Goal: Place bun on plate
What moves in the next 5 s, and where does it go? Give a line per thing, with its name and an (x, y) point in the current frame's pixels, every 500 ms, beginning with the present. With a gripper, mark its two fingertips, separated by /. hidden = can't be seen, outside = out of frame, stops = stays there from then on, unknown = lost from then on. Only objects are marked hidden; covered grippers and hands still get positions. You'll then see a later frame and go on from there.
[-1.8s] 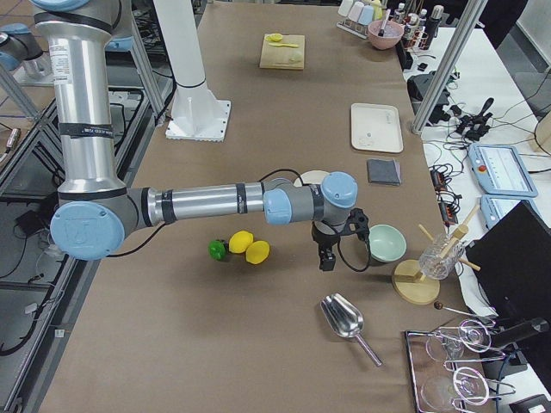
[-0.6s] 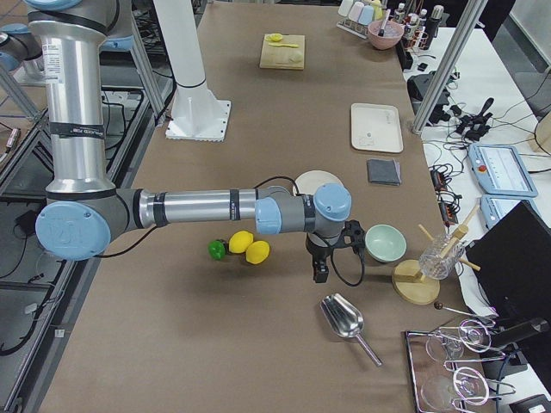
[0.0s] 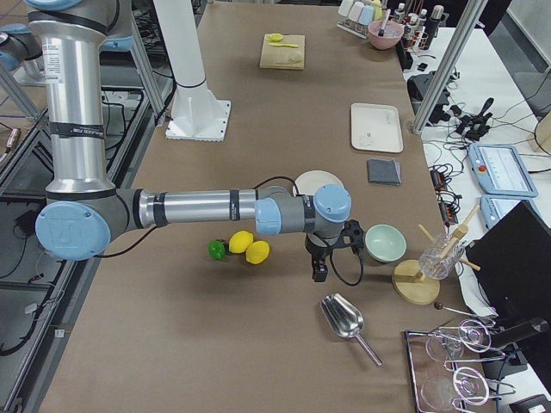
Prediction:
robot's right gripper: (312, 249)/(316, 276) (311, 248)/(315, 276) (311, 247)/(315, 275) (312, 244)/(317, 272) (315, 243)/(321, 270) (314, 244)/(321, 271) (314, 243)/(321, 270) (314, 216)/(321, 240) (316, 208)/(320, 228) (316, 208)/(317, 221) (316, 213)/(316, 214)

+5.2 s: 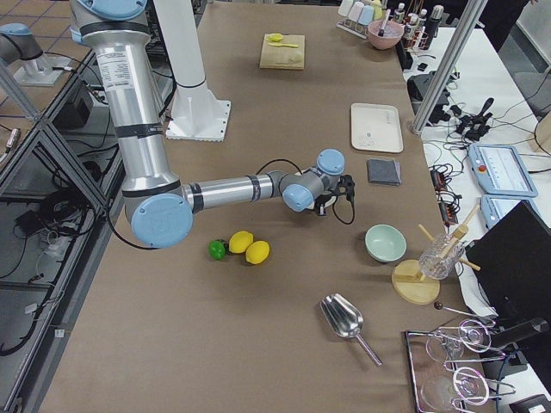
round cream plate: (316, 188) (307, 160) (298, 131) (293, 119) stops
small pale bun: (295, 58) (295, 58) (295, 58) (295, 58) (295, 58) (295, 58) (295, 65) (296, 79) (296, 93) (295, 103) (294, 114)
robot's left gripper: outside/(305, 2) outside/(305, 2) (309, 9)/(308, 15) (299, 33)/(300, 39) (294, 48)/(295, 55) (294, 53)/(295, 59) (295, 56)/(296, 58) (301, 70)/(302, 72) (292, 97)/(293, 99) (288, 116)/(289, 119) (289, 120)/(290, 125)
robot's right gripper: (316, 208)/(317, 209) (314, 158)/(314, 159) (296, 132)/(295, 133) (291, 126)/(290, 134) (302, 119)/(299, 137) (305, 122)/(302, 141) (310, 122)/(306, 141) (314, 131)/(311, 151) (317, 147)/(315, 168) (315, 168)/(315, 190) (314, 173)/(313, 195)

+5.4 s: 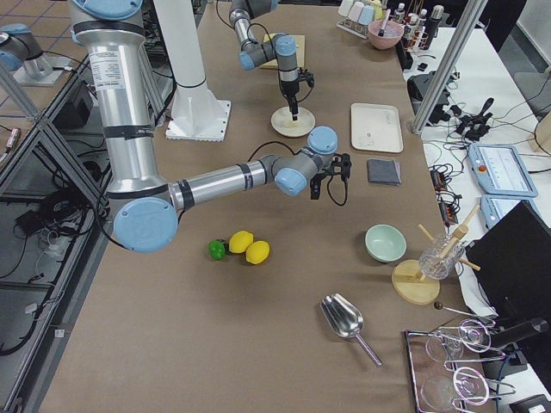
robot's left gripper: (291, 112)/(294, 121) (302, 70)/(302, 80) (313, 40)/(312, 50) (312, 21)/(308, 29) (304, 17)/(301, 23) (304, 14)/(301, 18) (306, 1)/(303, 7) stops
robot's right gripper: (314, 173)/(314, 195) (312, 190)/(315, 214) (303, 234)/(309, 259) (299, 248)/(305, 275) (297, 251)/(303, 278) (299, 256)/(305, 283) (300, 256)/(306, 283) (299, 253)/(305, 280) (307, 256)/(313, 284) (312, 262)/(320, 290) (313, 263)/(322, 291)

